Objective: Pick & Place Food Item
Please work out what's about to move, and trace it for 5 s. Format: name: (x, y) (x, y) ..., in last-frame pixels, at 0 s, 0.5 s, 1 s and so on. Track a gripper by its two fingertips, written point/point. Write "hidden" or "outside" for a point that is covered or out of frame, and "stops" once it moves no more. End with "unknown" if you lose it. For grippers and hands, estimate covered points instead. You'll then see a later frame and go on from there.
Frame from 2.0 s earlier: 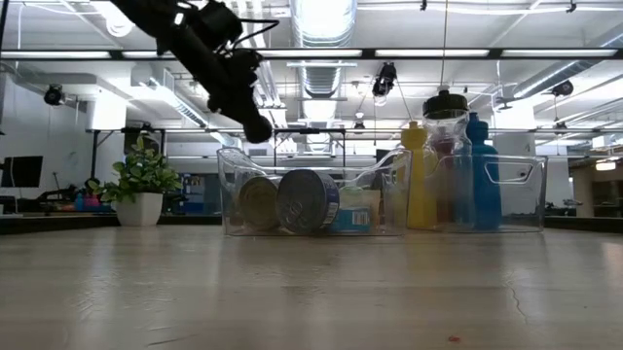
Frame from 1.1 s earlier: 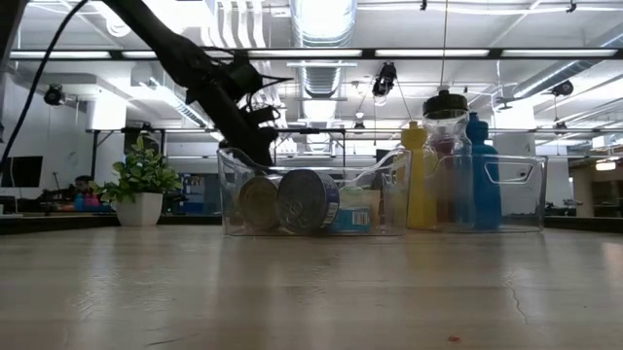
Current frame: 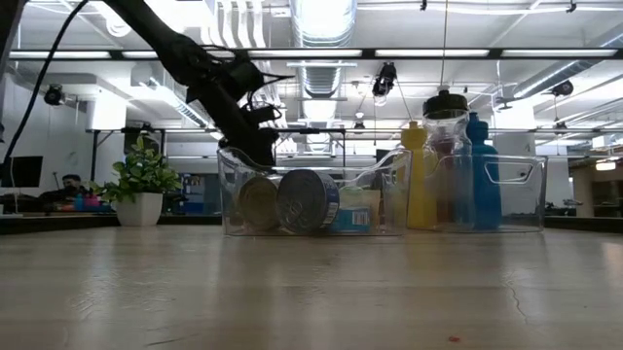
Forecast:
robot's left gripper: (263, 170)/(277, 173) (257, 116)/(259, 116) (226, 85)/(226, 85) (191, 59)/(191, 59) (164, 35)/(163, 35) (142, 9)/(142, 8) (142, 11)/(142, 11) (148, 33)/(148, 33) (156, 59)/(156, 59) (156, 61)/(156, 60) (157, 73)/(157, 73)

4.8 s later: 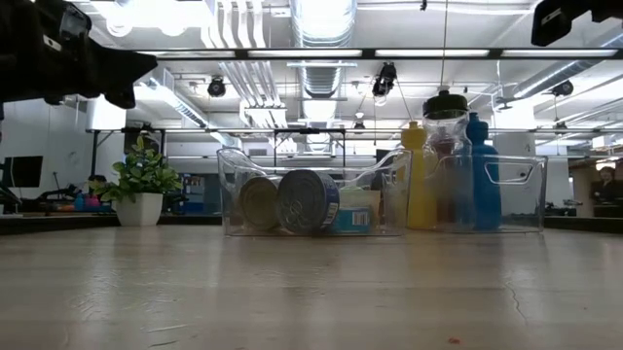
robot's left gripper: (157, 62)/(156, 62) (157, 87)/(157, 87) stops
robot's right gripper: outside outside (528, 35)/(528, 35) (527, 59)/(526, 59) stops

